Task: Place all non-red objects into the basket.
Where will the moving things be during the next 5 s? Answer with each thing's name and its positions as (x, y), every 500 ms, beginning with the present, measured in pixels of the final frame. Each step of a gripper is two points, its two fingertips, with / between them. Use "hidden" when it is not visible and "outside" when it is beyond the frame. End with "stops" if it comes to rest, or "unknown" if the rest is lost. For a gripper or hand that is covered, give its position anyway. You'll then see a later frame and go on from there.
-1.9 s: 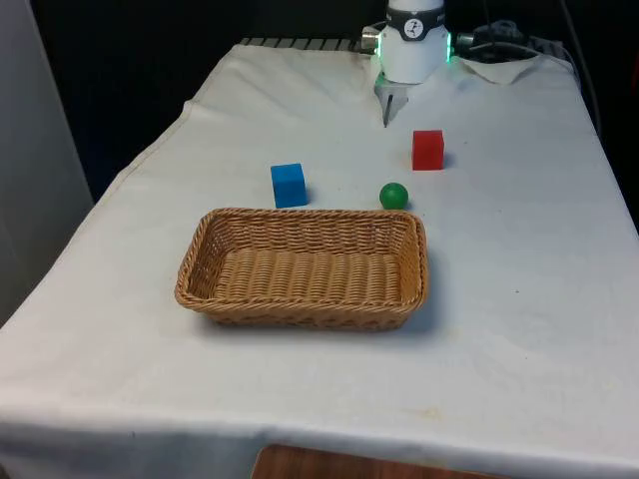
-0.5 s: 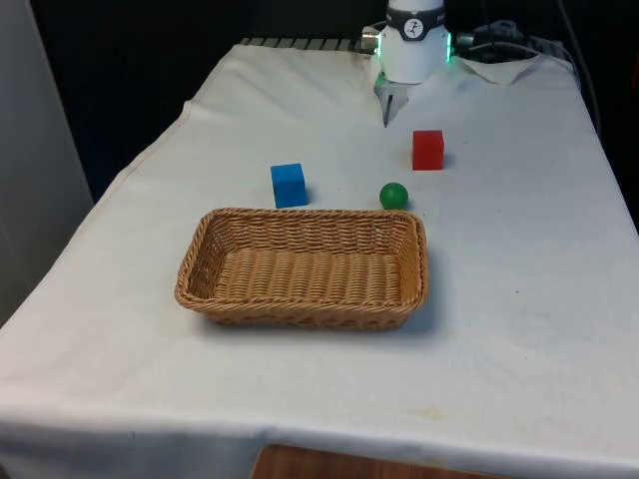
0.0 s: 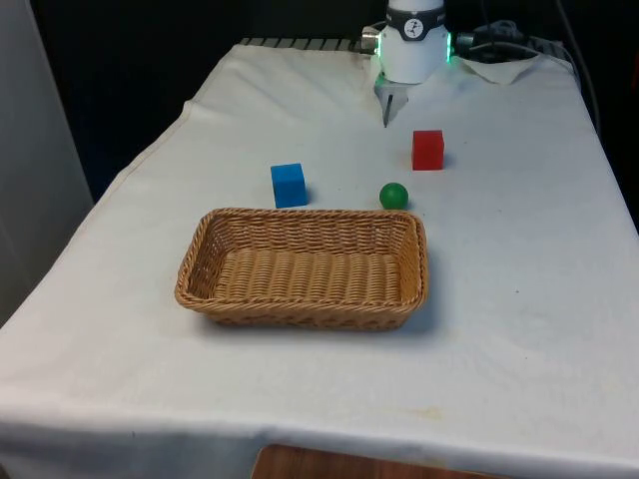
black two-finger gripper: outside outside outside (220, 33)/(291, 29) (226, 60)/(295, 56) (237, 84)/(303, 80) (249, 107)/(313, 103) (260, 131)/(323, 126) (267, 149)/(328, 144) (273, 167)/(333, 161) (267, 175)/(327, 170)

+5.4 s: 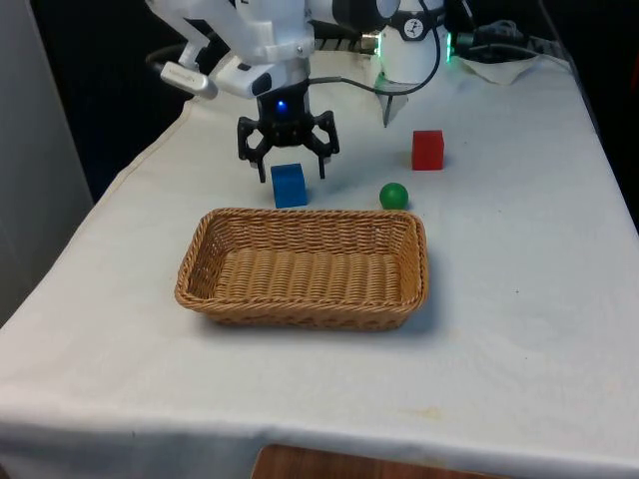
blue cube: (289, 186) (289, 186) (290, 186) (292, 186) (291, 156) (288, 137) (286, 118) (281, 105) (283, 117) (285, 130) (290, 160)
black two-finger gripper: (263, 182)/(323, 178) (262, 187)/(322, 183) (271, 192)/(312, 190) (273, 192)/(310, 190) (273, 163)/(310, 161) (269, 145)/(309, 142) (266, 126)/(307, 123) (262, 114)/(303, 110) (262, 126)/(306, 123) (263, 138)/(309, 137) (266, 169)/(314, 168)

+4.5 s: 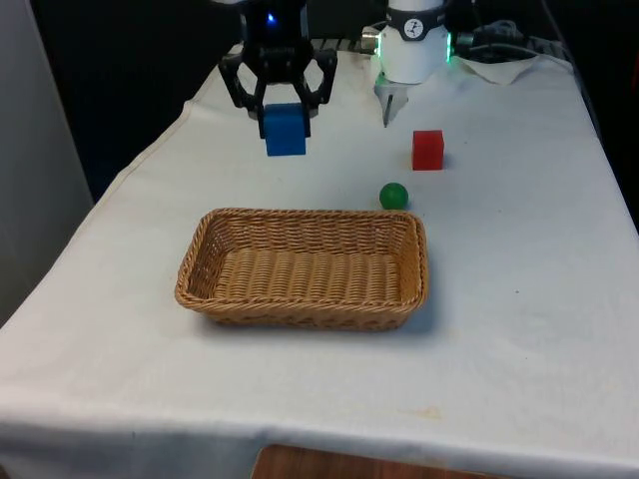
blue cube: (285, 130) (290, 160) (294, 193) (297, 227) (299, 252) (302, 265) (305, 269) stops
black two-finger gripper: (263, 138)/(309, 137) (266, 169)/(314, 168) (271, 202)/(319, 200) (274, 236)/(322, 235) (277, 260)/(324, 260) (280, 273)/(327, 273) (268, 270)/(338, 268) (263, 243)/(340, 240) (267, 215)/(345, 210) (273, 187)/(351, 181) (290, 161)/(367, 152)

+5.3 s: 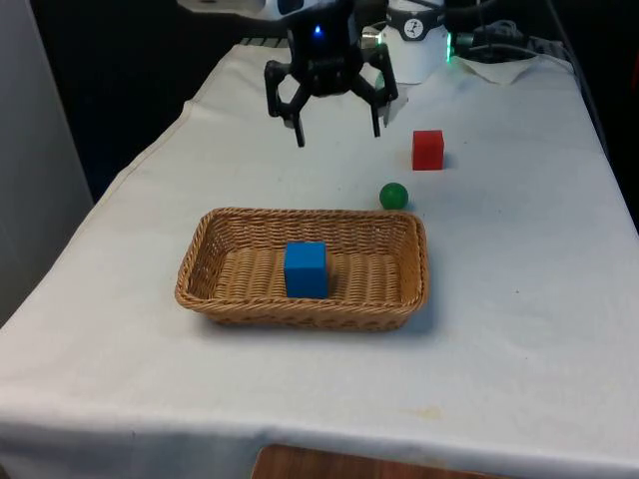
black two-finger gripper: (302, 146)/(377, 136) (321, 125)/(396, 112) (335, 110)/(409, 96) (346, 99)/(419, 86) (355, 104)/(426, 94) (366, 118)/(435, 111) (378, 132)/(445, 127) (382, 149)/(449, 145) (381, 161)/(446, 158) (376, 171)/(441, 169) (371, 180)/(435, 179)

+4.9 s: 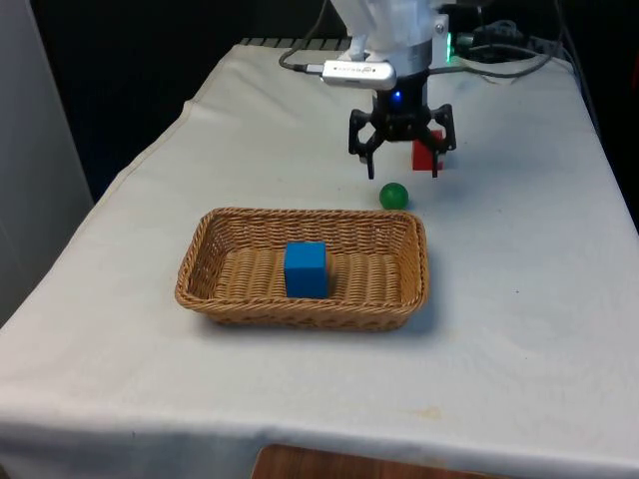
green ball: (393, 197) (393, 197) (393, 197) (394, 194) (397, 178) (400, 163) (402, 146) (404, 133) (402, 142) (397, 154) (393, 174)
black two-finger gripper: (371, 179)/(435, 177) (369, 188)/(432, 187) (368, 198)/(426, 199) (377, 202)/(417, 202) (380, 187)/(418, 187) (383, 172)/(419, 171) (385, 157)/(421, 155) (386, 144)/(423, 141) (383, 154)/(421, 152) (378, 166)/(417, 163) (373, 187)/(414, 185)

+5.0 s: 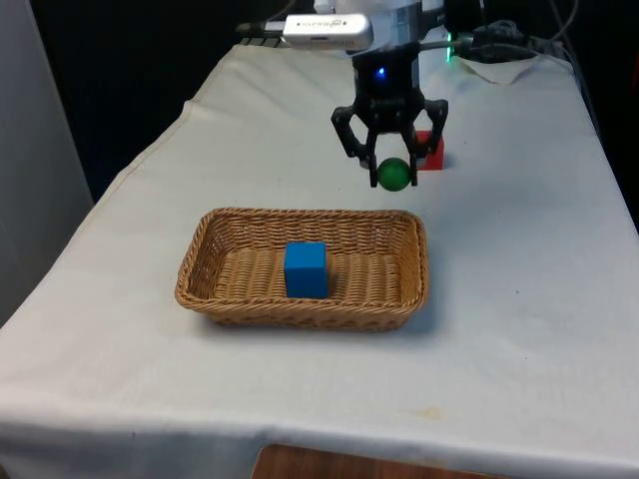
green ball: (393, 174) (390, 200) (375, 225) (366, 243) (366, 255) (371, 261) stops
black two-finger gripper: (373, 187)/(414, 185) (371, 212)/(412, 211) (356, 235)/(397, 236) (346, 251)/(386, 254) (337, 259)/(385, 263) (326, 250)/(399, 253) (328, 227)/(403, 229) (336, 199)/(412, 199) (346, 169)/(424, 167) (360, 140)/(438, 135) (378, 110)/(456, 100)

